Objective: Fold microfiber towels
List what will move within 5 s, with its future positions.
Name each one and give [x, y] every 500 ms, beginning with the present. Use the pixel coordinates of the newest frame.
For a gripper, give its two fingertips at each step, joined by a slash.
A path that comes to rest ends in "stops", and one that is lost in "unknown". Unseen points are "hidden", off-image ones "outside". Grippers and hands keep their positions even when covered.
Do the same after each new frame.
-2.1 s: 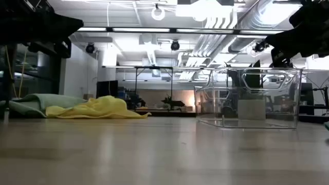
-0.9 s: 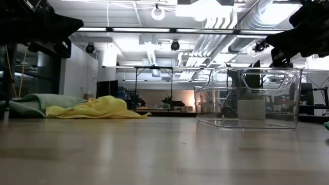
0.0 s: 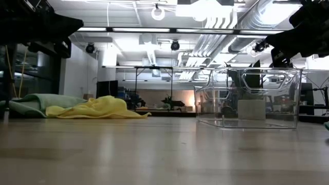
robot's left gripper: [83, 16]/[83, 16] [83, 16]/[83, 16] [83, 16]/[83, 16] [83, 16]/[83, 16] [83, 16]/[83, 16] [83, 16]/[83, 16] [84, 17]/[84, 16] outside outside [102, 32]/[104, 30] [67, 89]/[70, 89]
robot's right gripper: [266, 41]/[266, 41] [266, 41]/[266, 41] [266, 41]/[266, 41] [266, 41]/[266, 41] [266, 41]/[266, 41] [264, 5]/[264, 5] outside outside outside outside outside

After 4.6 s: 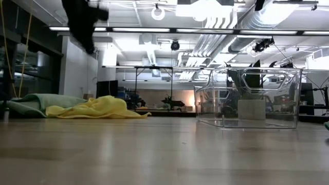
yellow microfiber towel: [95, 109] [95, 109] [95, 109] [95, 109] [101, 101] [111, 88] [115, 77] [109, 73] [82, 100] [69, 116] [69, 119]
yellow microfiber towel: [100, 107] [100, 107] [100, 107] [100, 107] [96, 101] [89, 90] [86, 90] [88, 104] stops
robot's left gripper: [88, 52]/[90, 51] [66, 97]/[69, 97] [60, 110]/[63, 112] [62, 112]/[62, 112] [62, 90]/[62, 90] [97, 25]/[97, 25] [113, 3]/[113, 3] outside outside outside outside
robot's right gripper: outside outside outside outside outside outside outside outside/[198, 1] [174, 5]/[173, 18] [135, 43]/[138, 55] [98, 96]/[106, 101]

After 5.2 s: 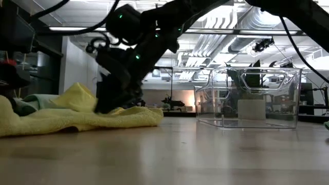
yellow microfiber towel: [69, 119] [78, 109] [90, 95] [107, 84] [111, 88] [107, 101] [108, 112] [110, 115] stops
yellow microfiber towel: [88, 104] [88, 104] [88, 104] [88, 104] [88, 104] [88, 104] [88, 104] [88, 104] [88, 104] [89, 105] [97, 108]
robot's left gripper: outside outside outside [31, 61]/[31, 61] [54, 58]/[54, 58] [46, 81]/[46, 81] [22, 79]/[3, 72] [74, 54]/[71, 48] [100, 72]/[102, 67] [94, 90]/[97, 87] [92, 103]/[97, 107]
robot's right gripper: [98, 114]/[105, 115] [110, 120]/[110, 120] [123, 62]/[123, 62] [133, 69]/[133, 69] [123, 57]/[123, 57] [133, 83]/[133, 83] [139, 75]/[140, 76] [136, 39]/[141, 46] [153, 38]/[160, 46] [161, 4]/[168, 18] [161, 4]/[168, 18]

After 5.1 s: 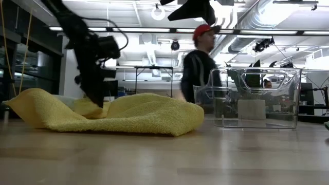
robot's left gripper: [96, 98]/[101, 101] [118, 61]/[123, 57] [110, 79]/[117, 68] [116, 99]/[126, 83] [129, 80]/[137, 58] [126, 87]/[129, 64] [128, 99]/[126, 81] [120, 92]/[108, 82] [93, 40]/[81, 20] outside outside
robot's right gripper: [161, 5]/[168, 19] [161, 5]/[168, 19] [161, 3]/[167, 18] [160, 2]/[167, 17] [160, 2]/[167, 17] [160, 2]/[167, 17] outside/[164, 12] outside/[163, 10] [153, 10]/[157, 25] [128, 49]/[128, 60] [133, 92]/[130, 94]

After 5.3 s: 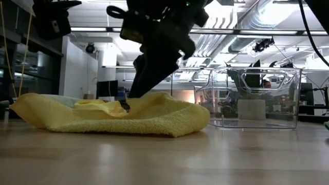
yellow microfiber towel: [113, 117] [113, 117] [113, 117] [113, 117] [116, 113] [120, 106] [129, 99] [137, 94] [136, 91] [136, 84] [136, 76]
robot's left gripper: outside outside outside outside outside outside [67, 18]/outside [58, 88]/[60, 77] [48, 109]/[56, 99] [50, 95]/[51, 92] [89, 29]/[89, 29]
robot's right gripper: [137, 96]/[132, 98] [149, 104]/[141, 104] [126, 67]/[124, 73] [128, 97]/[125, 102] [135, 109]/[132, 111] [132, 92]/[132, 92] [138, 38]/[138, 38] [138, 37]/[138, 37] [138, 36]/[138, 36] [142, 38]/[142, 38] [156, 15]/[156, 15]

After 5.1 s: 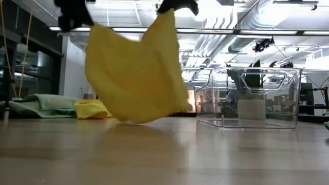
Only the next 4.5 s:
yellow microfiber towel: [136, 75] [136, 63] [133, 76] [124, 82] [102, 85] [94, 90] [101, 103] [107, 111] stops
clear plastic bin: [248, 98] [248, 98] [248, 98] [248, 98] [248, 98] [247, 98] [242, 100] [238, 101] [235, 101] [233, 102]
robot's left gripper: [93, 18]/[93, 18] [93, 16]/[93, 16] [79, 31]/[79, 31] [40, 50]/[40, 50] outside outside outside [28, 84]/[28, 84] [49, 83]/[49, 83] [47, 87]/[47, 87]
robot's right gripper: [160, 14]/[160, 14] [168, 22]/[168, 22] [171, 42]/[171, 42] [172, 49]/[172, 49] [176, 48]/[176, 48] [194, 56]/[194, 56] [172, 74]/[172, 74] [185, 89]/[185, 89] [183, 88]/[183, 88] [183, 100]/[183, 100]

